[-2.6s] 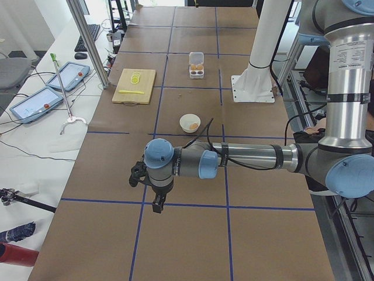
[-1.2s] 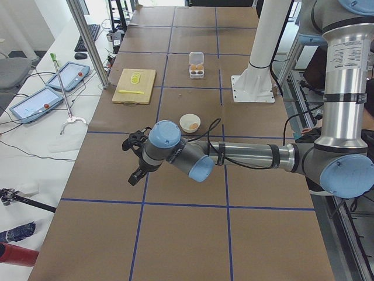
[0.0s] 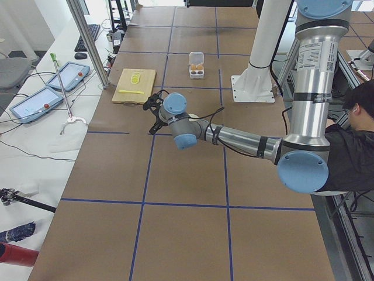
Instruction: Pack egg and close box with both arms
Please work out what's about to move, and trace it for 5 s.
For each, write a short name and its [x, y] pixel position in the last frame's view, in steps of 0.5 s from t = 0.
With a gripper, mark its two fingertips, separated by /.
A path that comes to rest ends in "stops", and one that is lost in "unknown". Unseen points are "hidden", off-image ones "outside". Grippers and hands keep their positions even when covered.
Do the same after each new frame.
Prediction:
robot's left gripper: [154, 131]/[166, 118] [171, 121]/[178, 108] [181, 120]/[182, 108] [189, 123]/[188, 114] [191, 125]/[190, 117] stops

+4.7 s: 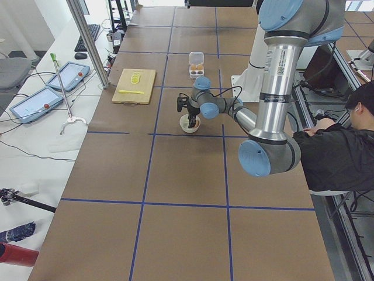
brown egg: [195, 125] [194, 125] [193, 125] [193, 124] [193, 124] [191, 116] [187, 104] [188, 89] [193, 76] hidden hidden
robot's left gripper: [190, 128]/[190, 119] [191, 128]/[191, 119] [193, 128]/[193, 119] [193, 127]/[194, 119] [193, 127]/[193, 119] [187, 122]/[188, 114] [184, 108]/[185, 99] [183, 87]/[185, 77] [196, 69]/[198, 59] stops

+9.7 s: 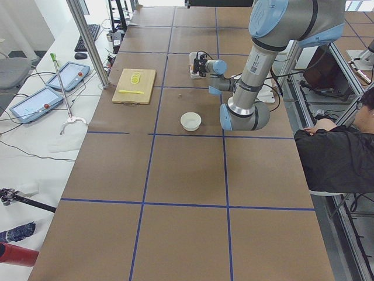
robot's left gripper: [198, 70]/[199, 61] [198, 69]/[199, 59] [197, 68]/[198, 55] [190, 75]/[192, 63] [168, 90]/[174, 79] [145, 124]/[157, 114] [136, 186]/[148, 170] [155, 213]/[159, 192] [155, 209]/[159, 187] stops
robot's right gripper: [189, 9]/[186, 3] [189, 9]/[186, 3] [189, 9]/[186, 3] [189, 8]/[186, 4] [188, 8]/[186, 3] [187, 6]/[185, 1] [187, 10]/[185, 5] [187, 20]/[186, 16] [191, 40]/[190, 35] [197, 56]/[196, 52] [197, 58]/[197, 54]

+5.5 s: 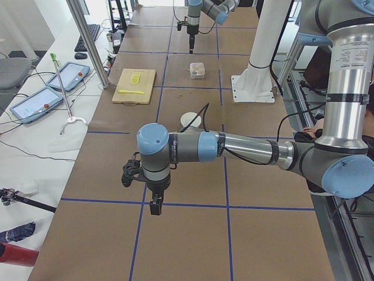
robot's left gripper: [159, 212]/[164, 190] [166, 216]/[172, 194] [167, 214]/[172, 192] [164, 209]/[170, 188] [165, 209]/[170, 188] [164, 207]/[170, 186] [166, 209]/[172, 188] stops
robot's right gripper: [191, 54]/[191, 48] [184, 41]/[182, 34] [180, 22]/[178, 16] [188, 11]/[187, 5] [193, 5]/outside [197, 4]/outside stops

